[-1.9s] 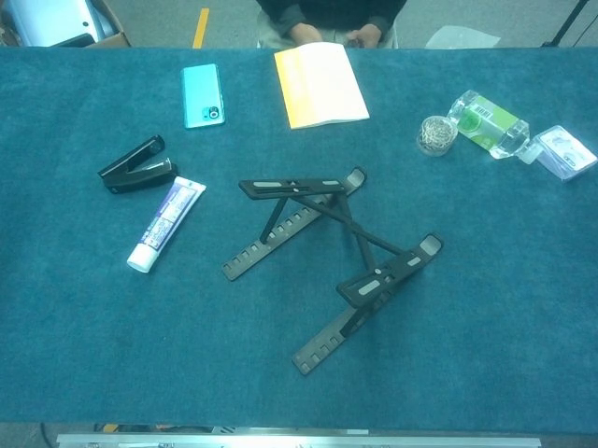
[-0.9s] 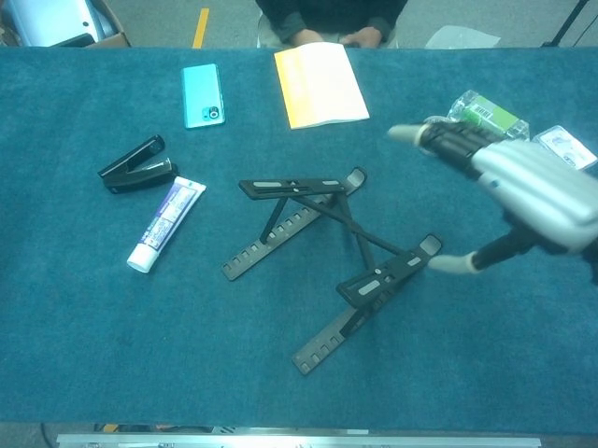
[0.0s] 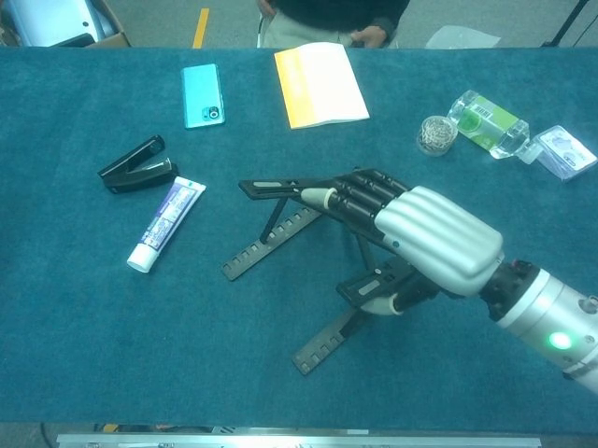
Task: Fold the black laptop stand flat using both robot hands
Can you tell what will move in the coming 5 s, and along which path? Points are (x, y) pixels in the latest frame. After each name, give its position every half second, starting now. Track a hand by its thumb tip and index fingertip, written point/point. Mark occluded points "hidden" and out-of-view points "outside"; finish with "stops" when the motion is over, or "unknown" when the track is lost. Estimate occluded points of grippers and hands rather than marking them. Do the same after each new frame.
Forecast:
black laptop stand: (338, 248) (346, 225) (373, 204) (375, 203) stops
right robot hand: (362, 307)/(301, 195) (385, 232)/(347, 136) (457, 195)/(444, 91) (484, 190)/(477, 81) (463, 207)/(443, 87) (428, 249)/(379, 133) (384, 298)/(322, 196) (382, 321)/(333, 235) (402, 305)/(363, 228) (390, 305)/(350, 222) (330, 262)/(293, 170)

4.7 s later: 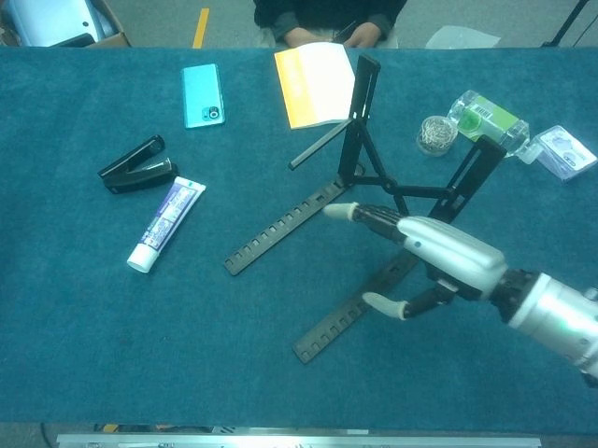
black laptop stand: (378, 201) (378, 201) (378, 201) (381, 197) (380, 198) (379, 199) (379, 199) (379, 199) (354, 221) (333, 250) (333, 250)
right robot hand: (364, 297)/(324, 210) (307, 238)/(272, 144) (285, 207)/(259, 125) (303, 209)/(283, 136) (300, 221)/(276, 147) (343, 220)/(300, 111) (439, 209)/(408, 70) (454, 245)/(421, 108) (425, 309)/(367, 161) (402, 311)/(340, 163) (402, 299)/(337, 177)

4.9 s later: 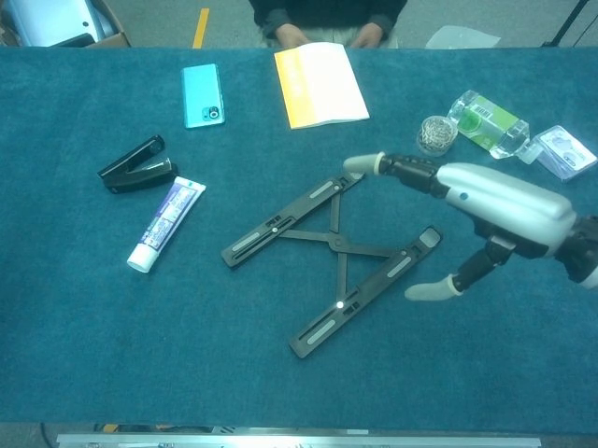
black laptop stand: (333, 250) (333, 250) (333, 250) (325, 243) (321, 220) (321, 207) stops
right robot hand: (406, 294)/(344, 165) (384, 321)/(312, 223) (345, 335)/(273, 252) (308, 330)/(237, 252) (282, 296)/(220, 217) (270, 260)/(222, 172) (343, 227)/(297, 140) (399, 218)/(351, 136) (433, 216)/(384, 140) (418, 217)/(368, 143) (413, 220)/(365, 150)

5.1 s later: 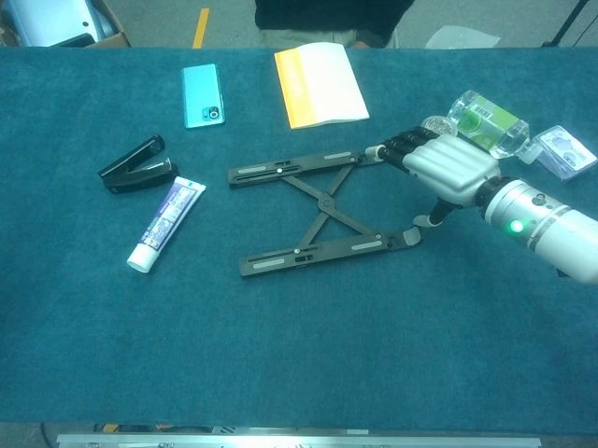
black laptop stand: (320, 209) (320, 211) (320, 212) (320, 212) (320, 214) (319, 235) (319, 240) stops
left robot hand: outside outside outside outside outside outside (19, 269)/(64, 190) (112, 300)/(166, 223) (190, 313)/(242, 238) (221, 298)/(264, 227) (239, 298)/(276, 226)
right robot hand: (413, 221)/(365, 151) (410, 236)/(363, 158) (386, 219)/(348, 140) (345, 162)/(322, 112) (343, 170)/(323, 130) (360, 195)/(336, 153) (364, 176)/(349, 110) (360, 201)/(342, 125) (352, 216)/(333, 138) (343, 227)/(325, 152) (341, 235)/(320, 162)

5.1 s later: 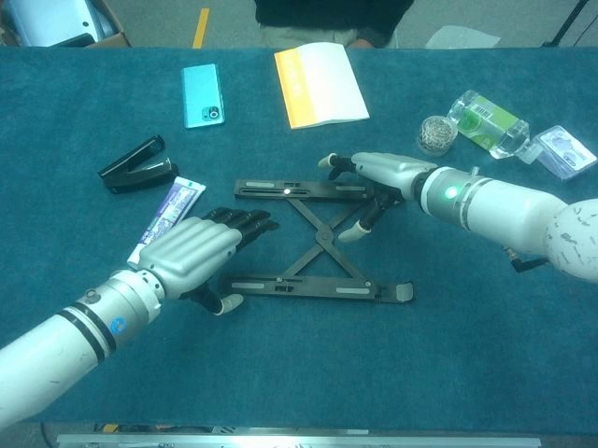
black laptop stand: (319, 240) (319, 240) (319, 240) (319, 240) (317, 241) (315, 243) (315, 245) (316, 251) (321, 260) stops
left robot hand: (242, 298)/(278, 226) (250, 302)/(282, 231) (257, 299)/(288, 229) (262, 298)/(292, 227) (264, 292)/(294, 220) (266, 285)/(295, 213) (268, 276)/(295, 204) (268, 268)/(293, 198) (265, 261)/(290, 192) (221, 228)/(247, 155) (141, 174)/(153, 87)
right robot hand: (340, 237)/(319, 164) (336, 241)/(315, 167) (337, 241)/(316, 167) (339, 244)/(316, 170) (336, 253)/(311, 179) (332, 265)/(304, 189) (329, 278)/(298, 202) (329, 292)/(293, 214) (325, 290)/(288, 210) (365, 225)/(337, 137) (451, 176)/(434, 71)

